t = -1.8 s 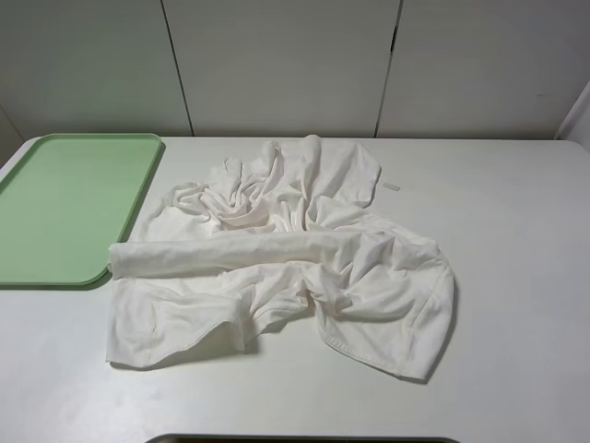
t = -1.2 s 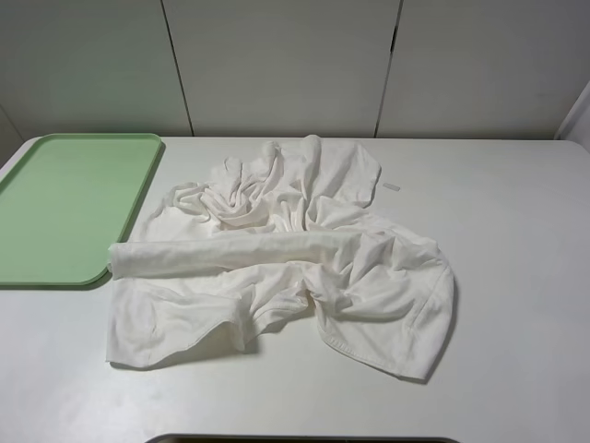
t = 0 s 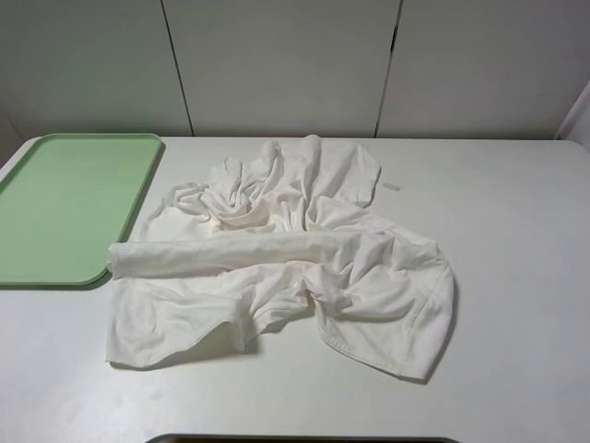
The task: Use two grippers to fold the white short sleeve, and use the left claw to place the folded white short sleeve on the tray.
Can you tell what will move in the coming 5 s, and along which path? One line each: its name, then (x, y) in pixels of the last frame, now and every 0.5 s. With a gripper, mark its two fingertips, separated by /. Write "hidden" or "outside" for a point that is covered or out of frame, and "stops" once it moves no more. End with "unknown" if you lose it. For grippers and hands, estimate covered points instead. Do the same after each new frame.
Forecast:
left gripper: outside outside outside (29, 298)/(31, 293) (60, 283)/(63, 277) (62, 285)/(67, 278) (60, 288)/(65, 281) (58, 292)/(64, 284) (58, 292)/(64, 284) (68, 287)/(73, 280) (120, 252)/(116, 220)
right gripper: outside outside (563, 295)/(561, 288) (471, 225)/(469, 218) (441, 260)/(470, 258) (420, 275)/(460, 272) (411, 272)/(447, 266) (401, 284)/(432, 275) (410, 285)/(419, 277) (416, 286)/(411, 279) (412, 283)/(411, 277)

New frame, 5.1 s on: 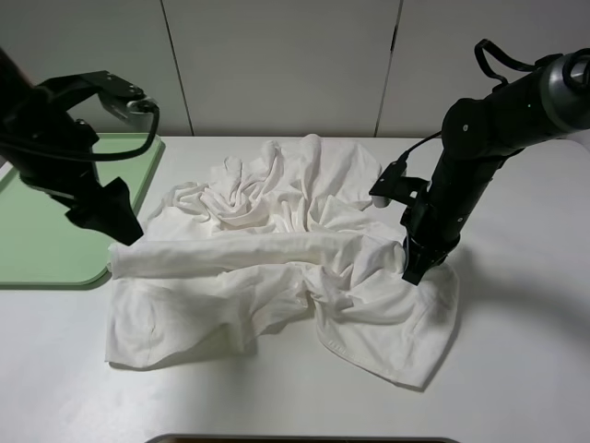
white short-sleeve shirt: (285, 262) (285, 262) (289, 258) (298, 247) (307, 237) (310, 122) (339, 135) (336, 167) (319, 186) (309, 156) (318, 115)
left gripper: (135, 240)/(126, 194) (148, 260)/(147, 223) (158, 265)/(161, 238) (158, 240)/(161, 223) (158, 215)/(161, 208) outside outside outside (150, 110)/(153, 105) (132, 55)/(135, 50) outside
right gripper: (410, 281)/(409, 276) (412, 281)/(411, 276) (419, 272)/(418, 266) (437, 241)/(436, 235) (456, 210)/(455, 204) outside outside outside (439, 95)/(439, 90) (459, 45)/(459, 40) outside

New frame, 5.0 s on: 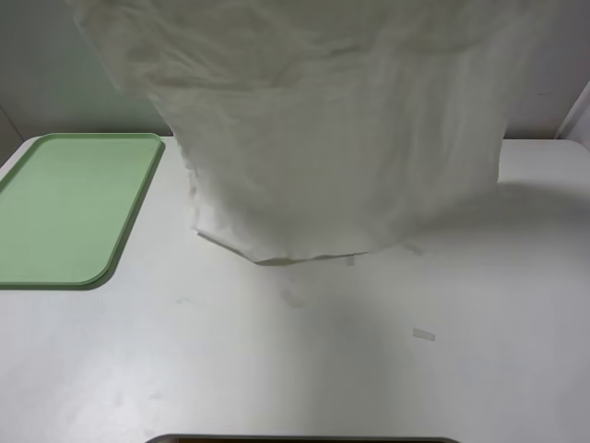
white short-sleeve shirt: (318, 115) (307, 102) (311, 156) (310, 200) (317, 222) (325, 248) (329, 269) (324, 282) (317, 291) stops
left gripper: outside outside (77, 8)/(80, 5) (129, 97)/(132, 92) (158, 169)/(160, 163) (163, 238)/(165, 232) (148, 305)/(151, 299) (118, 364)/(144, 345) (99, 392)/(145, 366) (103, 372)/(140, 363) outside
right gripper: outside outside outside (434, 113)/(434, 108) (456, 151)/(455, 145) (485, 200)/(483, 195) (519, 253)/(516, 247) (535, 289)/(518, 276) (542, 304)/(511, 286) (556, 299)/(529, 289) outside

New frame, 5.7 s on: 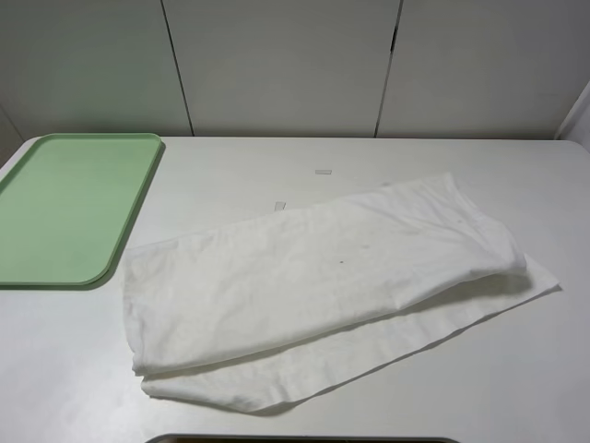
right gripper: outside outside outside outside outside outside (579, 186)/(583, 181) (527, 217)/(528, 209) (471, 194)/(495, 193) (480, 140)/(518, 140) (499, 134)/(530, 128)

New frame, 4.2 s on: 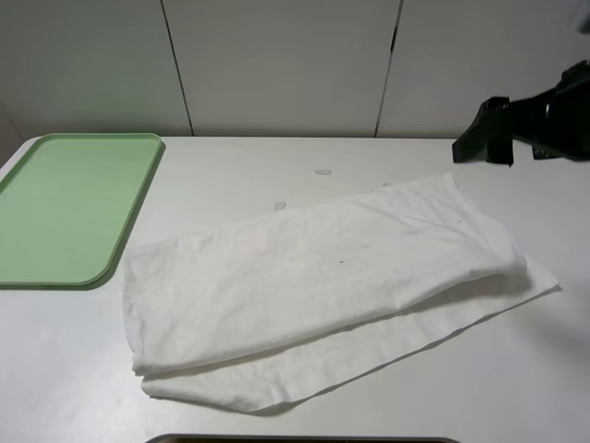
white short-sleeve shirt: (315, 292) (315, 292) (315, 292) (315, 292) (315, 292) (315, 292) (315, 292) (316, 292) (321, 290) (336, 283) (348, 278)
right gripper: (455, 155)/(501, 162) (500, 127)/(533, 121) (498, 140)/(528, 133) (495, 154)/(523, 146) (488, 188)/(516, 181) (471, 206)/(499, 198) (451, 221)/(481, 212) (455, 229)/(468, 224) (462, 220)/(466, 217) (471, 198)/(475, 195) (465, 183)/(469, 180)

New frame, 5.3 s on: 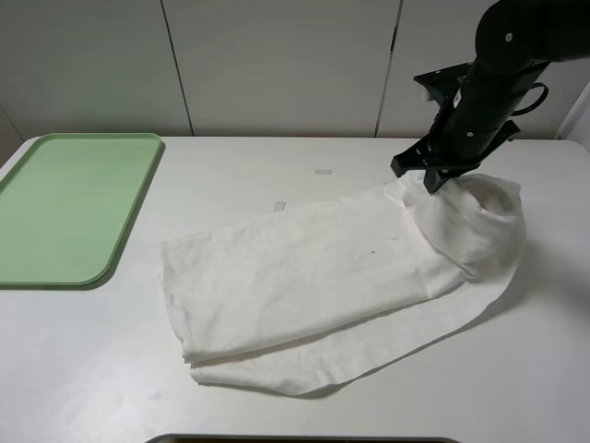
white short-sleeve shirt: (341, 281) (319, 292) (309, 295) stops
right gripper: (430, 189)/(433, 187) (374, 229)/(378, 227) (328, 247)/(343, 238) (284, 264)/(303, 255) (331, 256)/(350, 246) (363, 239)/(389, 229) (381, 224)/(416, 214) (395, 211)/(437, 202) outside outside outside

